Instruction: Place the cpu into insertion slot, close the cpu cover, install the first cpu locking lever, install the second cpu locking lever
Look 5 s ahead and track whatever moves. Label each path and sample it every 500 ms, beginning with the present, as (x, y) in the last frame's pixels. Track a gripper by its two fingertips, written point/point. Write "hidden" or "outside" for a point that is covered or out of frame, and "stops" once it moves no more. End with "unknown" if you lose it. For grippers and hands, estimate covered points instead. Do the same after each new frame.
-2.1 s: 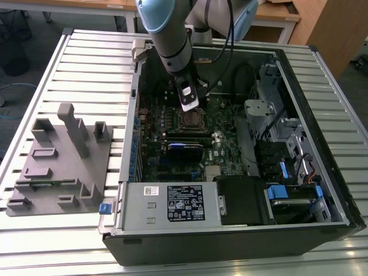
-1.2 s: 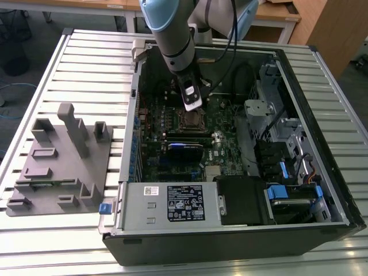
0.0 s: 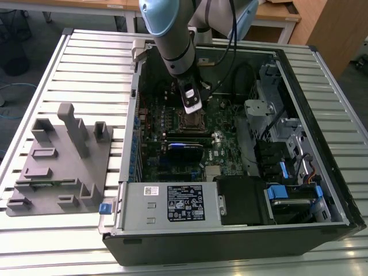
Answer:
black robot gripper: (195, 110)/(198, 109) (195, 109)/(198, 108) (195, 107)/(197, 106) (194, 106)/(197, 106) (194, 107)/(197, 106) (192, 111)/(195, 111) (190, 119)/(193, 119) (189, 120)/(192, 120) (189, 120)/(192, 120) (189, 120)/(191, 120) (188, 117)/(191, 117)

